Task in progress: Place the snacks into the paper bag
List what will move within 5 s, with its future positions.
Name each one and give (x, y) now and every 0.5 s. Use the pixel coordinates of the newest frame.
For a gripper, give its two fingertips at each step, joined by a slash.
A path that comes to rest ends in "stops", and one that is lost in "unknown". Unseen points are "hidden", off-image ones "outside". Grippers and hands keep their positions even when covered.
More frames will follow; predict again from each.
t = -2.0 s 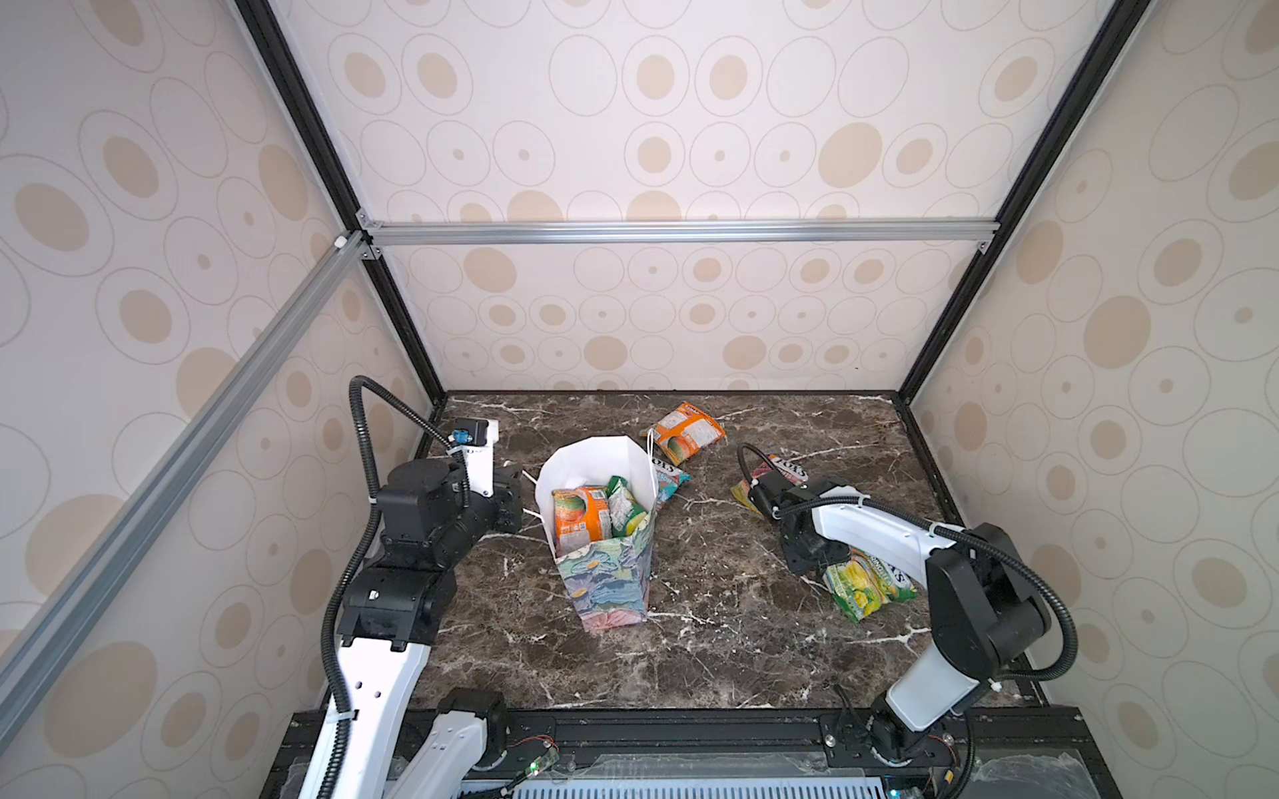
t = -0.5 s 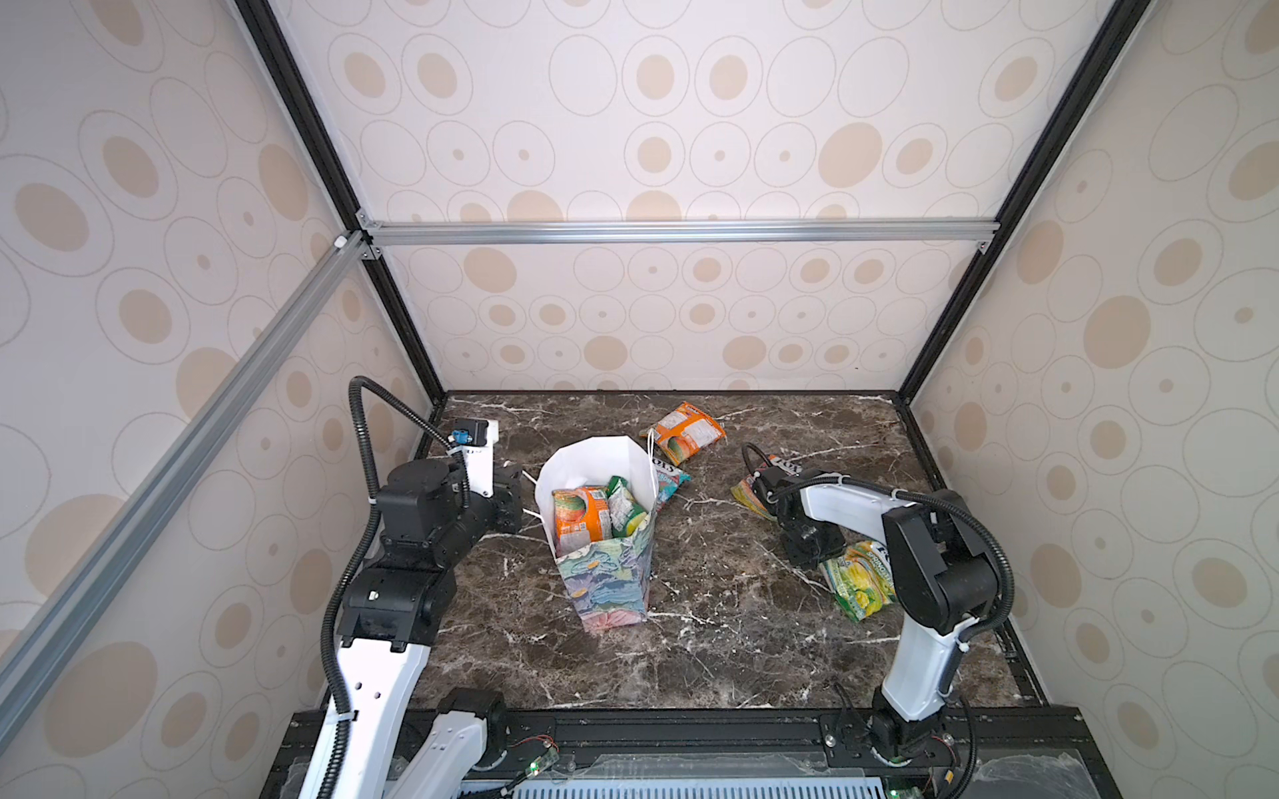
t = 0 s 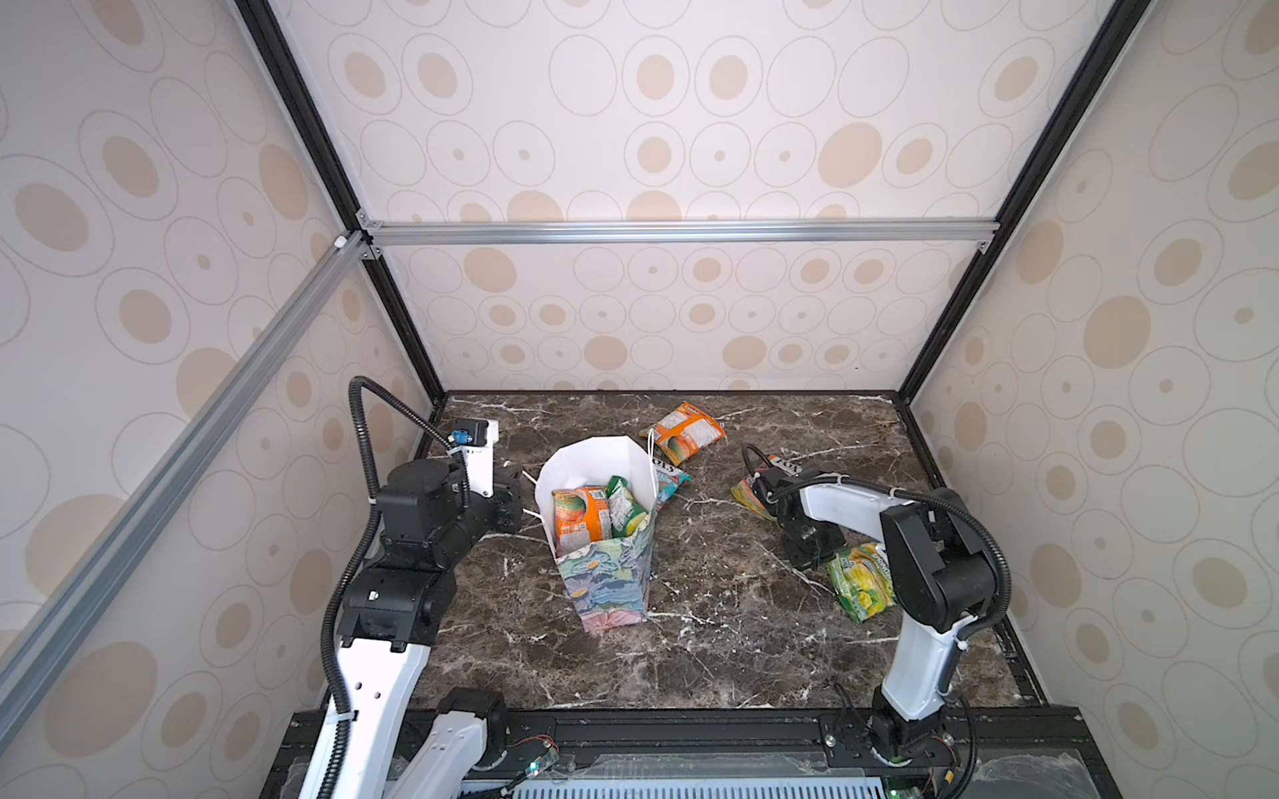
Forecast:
green and yellow candy packet: (865, 579) (860, 579) (846, 581) (834, 582) (820, 576) (789, 564) (773, 543) (753, 521) (709, 501) (655, 486) (626, 483)
robot's right gripper: (827, 561)/(827, 561) (819, 563)/(819, 563) (806, 554)/(806, 554) (797, 552)/(797, 552) (796, 542)/(796, 542) (792, 529)/(792, 529) (782, 513)/(782, 513) (762, 486)/(762, 486) (717, 470)/(717, 470) (660, 450)/(660, 450) (630, 446)/(630, 446)

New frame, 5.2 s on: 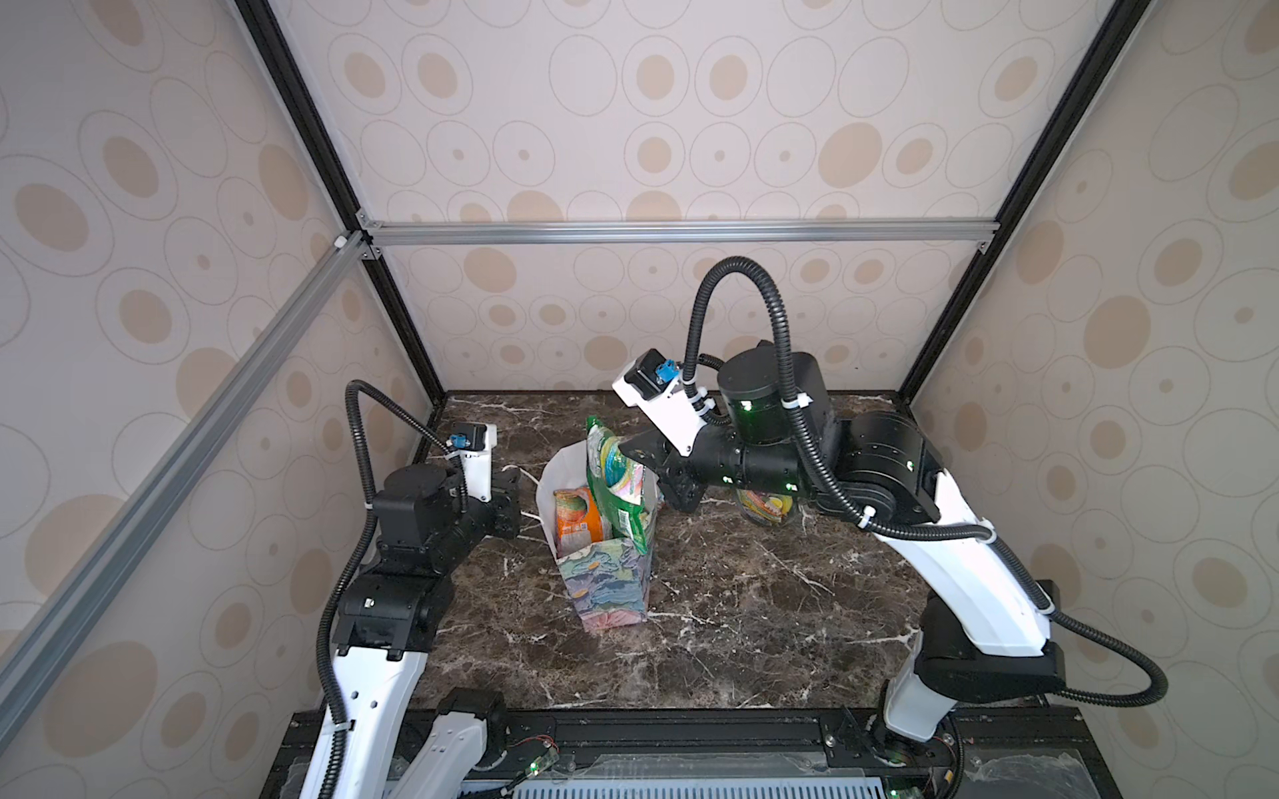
green and yellow candy packet: (620, 483) (614, 477) (621, 495) (613, 510) (602, 524) stops
robot's right gripper: (621, 446)/(621, 446) (592, 440)/(592, 440) (605, 434)/(605, 434) (613, 442)/(613, 442) (593, 468)/(599, 459) (585, 470)/(596, 456) (613, 471)/(626, 455) (738, 487)/(755, 477) (773, 507)/(793, 504) (785, 514)/(805, 515) (780, 517)/(801, 521)

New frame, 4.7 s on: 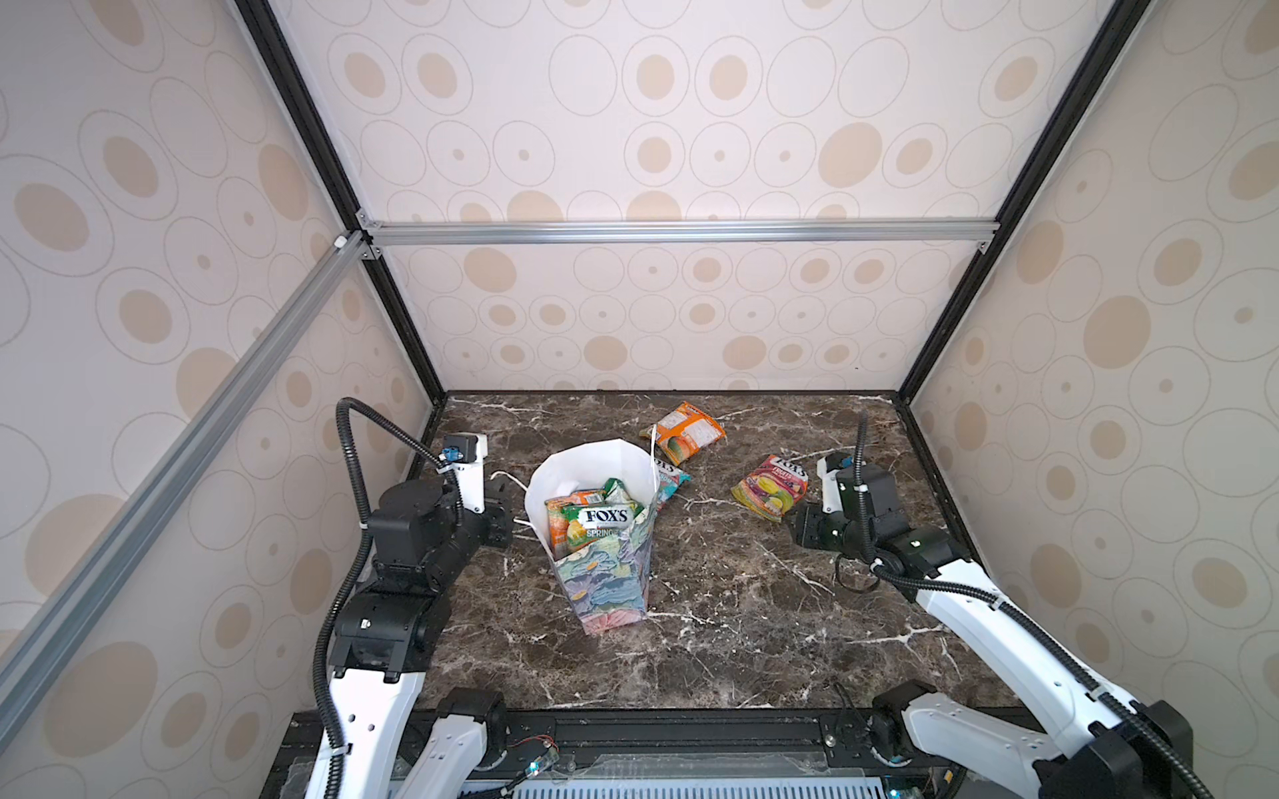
robot's right gripper: (785, 515)/(806, 518) (777, 515)/(799, 521) (777, 518)/(798, 527) (770, 518)/(790, 528) (767, 515)/(786, 526) (765, 511)/(784, 523) (768, 511)/(780, 519) (772, 513)/(777, 516) (776, 513)/(776, 513) (778, 512)/(778, 512) (783, 500)/(783, 500)

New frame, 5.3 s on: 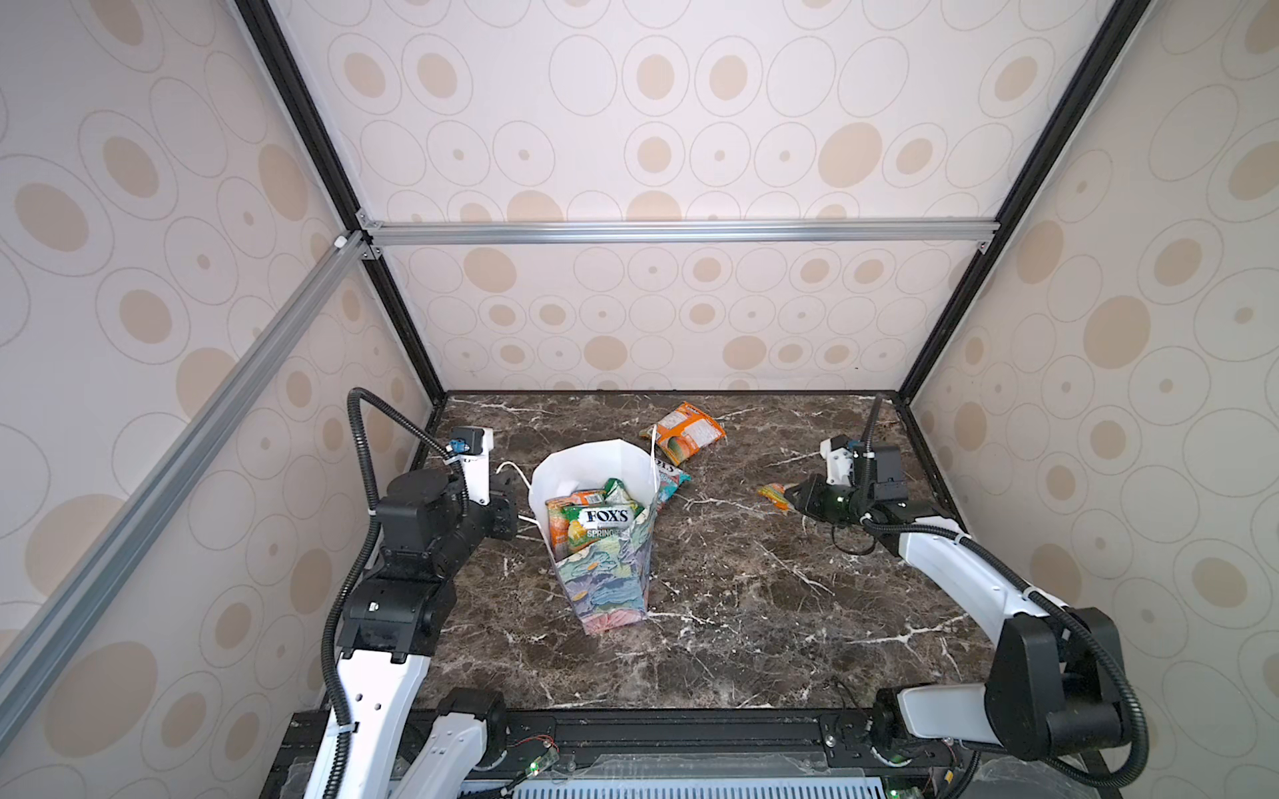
pink and orange candy packet: (787, 495) (785, 495) (765, 471) (735, 446) (701, 434) (646, 438) (621, 460) (606, 488) (597, 508) (595, 516) (594, 524)
robot's right gripper: (786, 493)/(786, 493) (785, 492)/(785, 492) (768, 467)/(768, 467) (743, 436)/(743, 436) (705, 427)/(705, 427) (652, 425)/(652, 425) (594, 455)/(594, 455) (566, 487)/(566, 487) (580, 503)/(580, 503) (580, 517)/(580, 517) (596, 518)/(596, 518)

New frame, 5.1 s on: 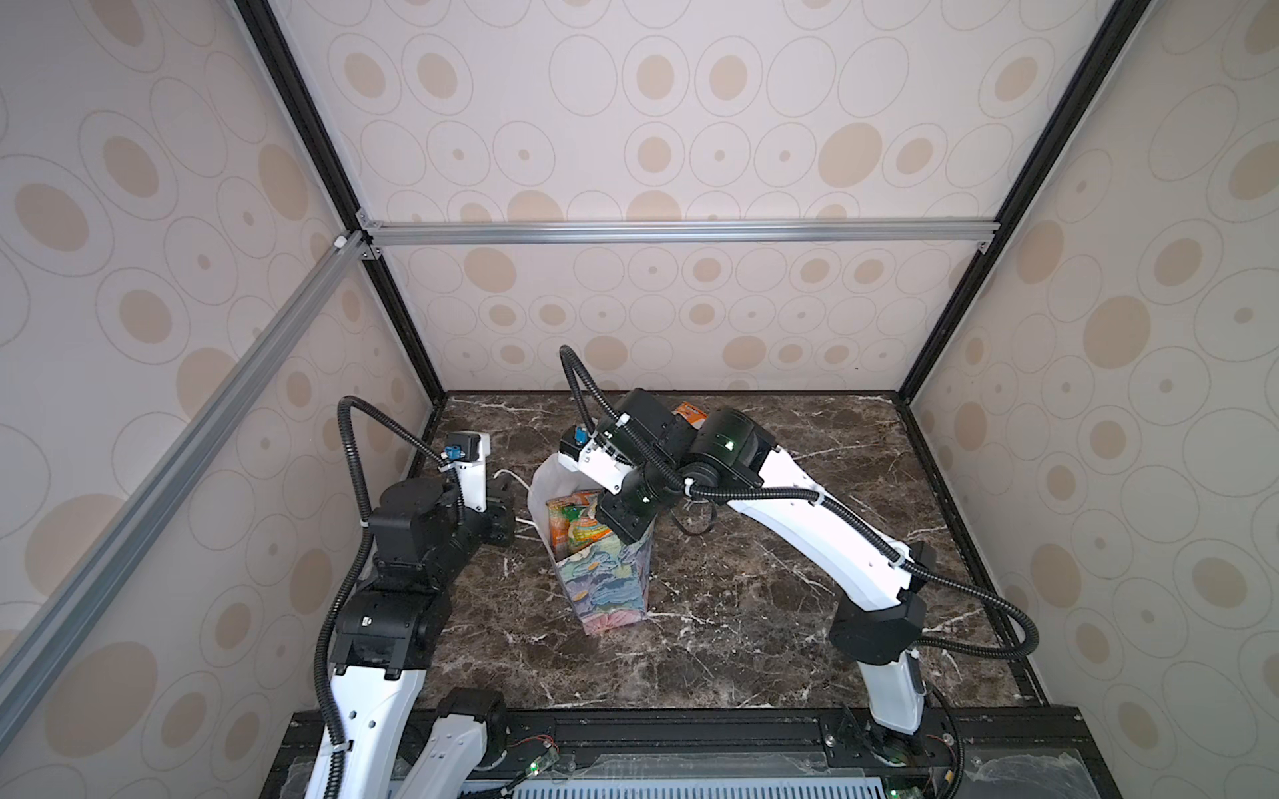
robot's right gripper: (598, 518)/(598, 518) (599, 528)/(599, 528) (591, 530)/(598, 520) (611, 495)/(626, 477) (669, 485)/(687, 468) (734, 498)/(752, 492) (732, 510)/(750, 505) (702, 517)/(721, 513) (681, 521)/(700, 520) (665, 527)/(681, 529) (659, 519)/(674, 524)

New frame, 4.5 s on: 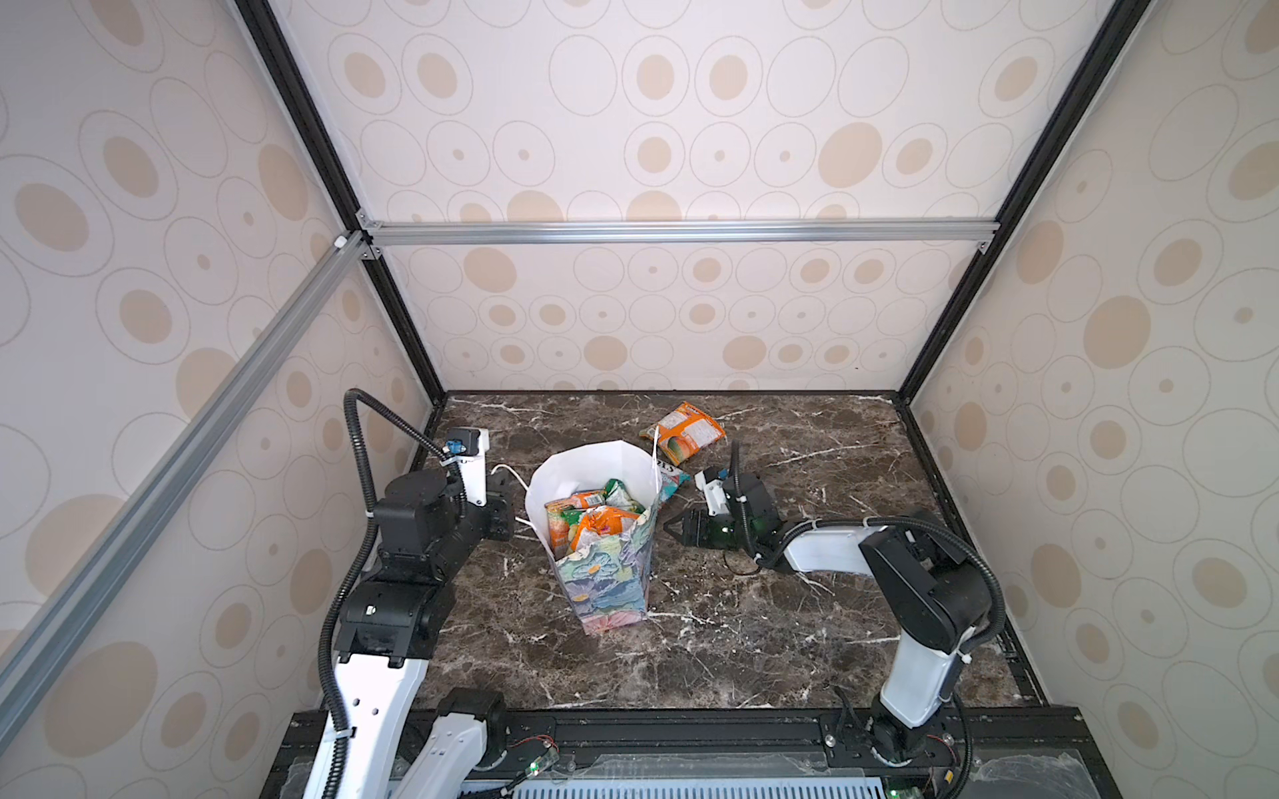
teal candy packet: (659, 481) (659, 481) (659, 481) (659, 481) (660, 482) (660, 487) (661, 492) (668, 501) (677, 505) (685, 511) (708, 478)
robot's right gripper: (665, 527)/(681, 529) (659, 519)/(674, 524) (655, 516)/(669, 521) (650, 511)/(663, 517) (640, 506)/(653, 512) (644, 508)/(649, 511) (650, 513)/(650, 513) (664, 524)/(664, 524) (675, 519)/(675, 519) (688, 510)/(688, 510) (710, 478)/(710, 478)

